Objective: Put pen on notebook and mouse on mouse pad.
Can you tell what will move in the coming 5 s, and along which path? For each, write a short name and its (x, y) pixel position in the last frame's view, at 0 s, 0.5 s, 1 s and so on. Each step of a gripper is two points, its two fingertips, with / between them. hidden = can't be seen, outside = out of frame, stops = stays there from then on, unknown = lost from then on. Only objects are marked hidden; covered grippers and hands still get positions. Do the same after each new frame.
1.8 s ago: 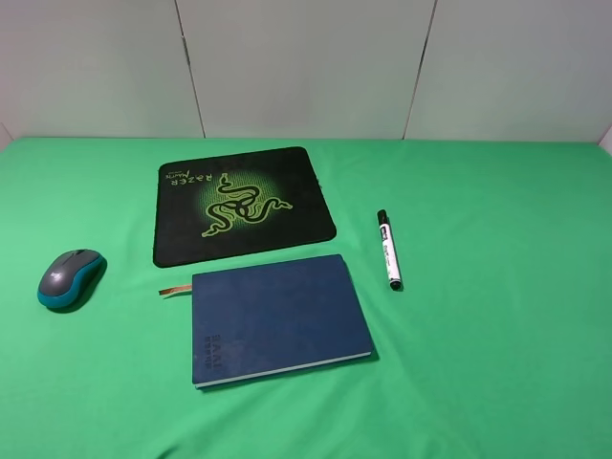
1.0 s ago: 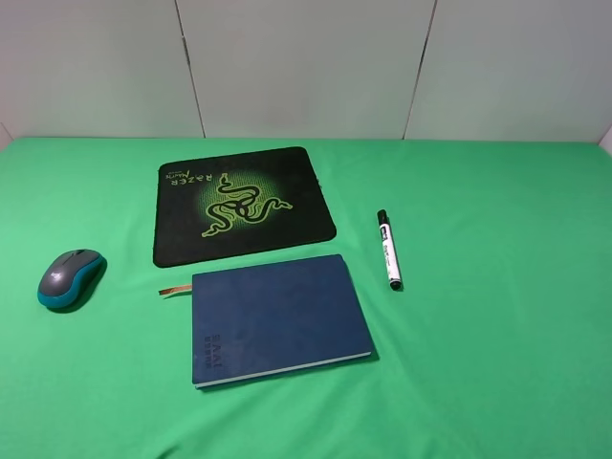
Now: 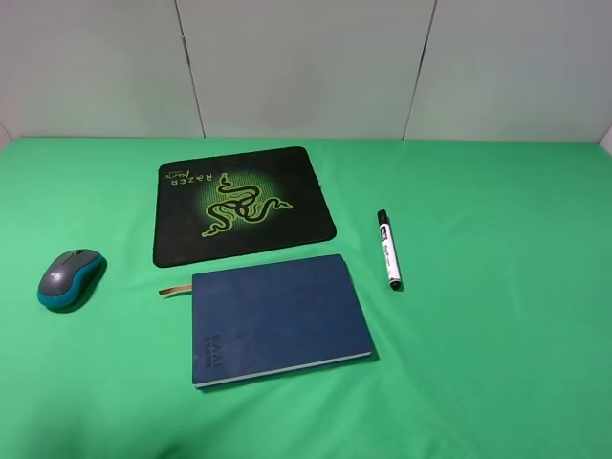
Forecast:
gray and teal computer mouse: (72, 278) (72, 278) (72, 278) (72, 278) (71, 278) (71, 277) (62, 254) (48, 200) (129, 177) (215, 177) (236, 188)
left gripper: outside outside (0, 255)/(55, 257) (11, 278)/(88, 280) (31, 289)/(97, 292) (41, 284)/(90, 288) (31, 262)/(83, 265) (18, 208)/(73, 211) (103, 182)/(149, 190) (192, 179)/(229, 191) (214, 190)/(247, 202)

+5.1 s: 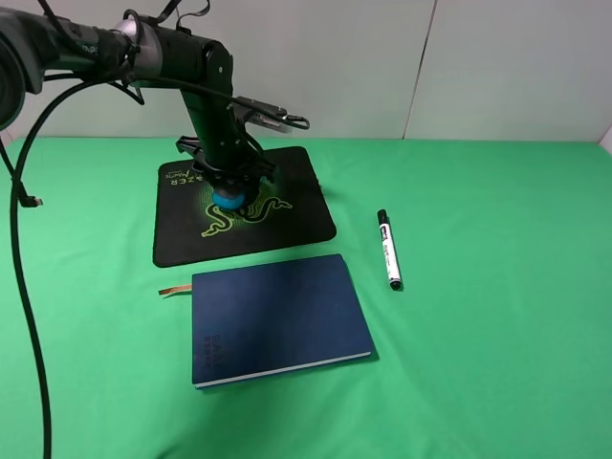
left gripper: (216, 192)/(249, 205) (211, 186)/(260, 203) (209, 180)/(268, 197) (185, 114)/(252, 133) (118, 43)/(203, 63) (16, 59)/(119, 86) outside outside outside outside outside

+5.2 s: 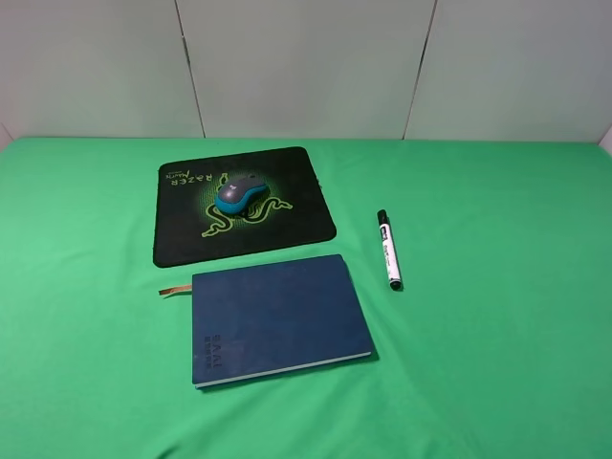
white marker pen with black cap: (389, 250) (389, 250) (389, 250) (389, 250) (389, 250) (389, 250) (389, 250) (389, 250) (396, 250) (404, 250) (407, 242)
right gripper: outside outside outside outside (484, 190)/(562, 169) (403, 193)/(464, 174) (382, 233)/(439, 215) (373, 254)/(428, 239) (383, 255)/(419, 244) (396, 254)/(410, 248) (400, 246)/(412, 241)

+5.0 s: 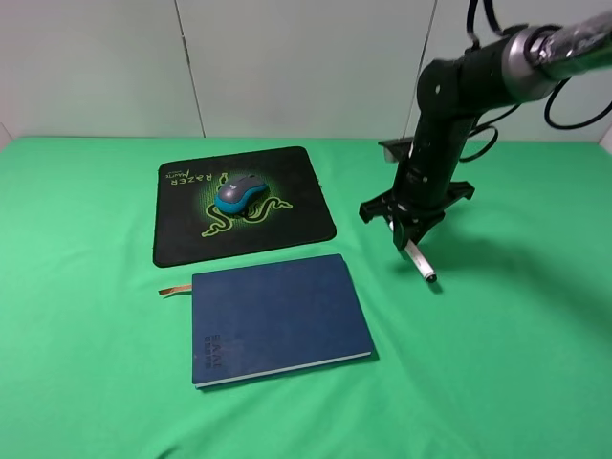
white marker pen with black cap: (407, 244) (407, 215) (362, 238) (303, 282) (280, 307) (277, 317) stops
right gripper: (400, 249)/(412, 244) (398, 220)/(413, 214) (351, 242)/(367, 235) (291, 286)/(308, 277) (271, 314)/(287, 304) (255, 329)/(300, 299) (244, 332)/(308, 289) (241, 330)/(309, 286) (260, 303)/(334, 252) (291, 261)/(372, 199) (387, 309)/(451, 226)

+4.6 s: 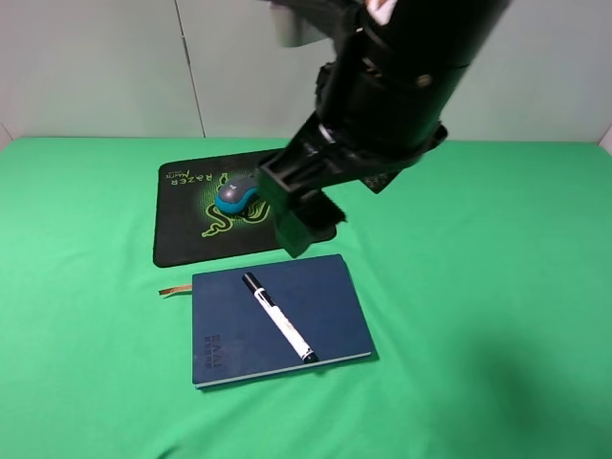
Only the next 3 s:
right gripper: (295, 256)/(377, 193) (399, 317)/(461, 231) (479, 362)/(525, 259) outside outside outside outside

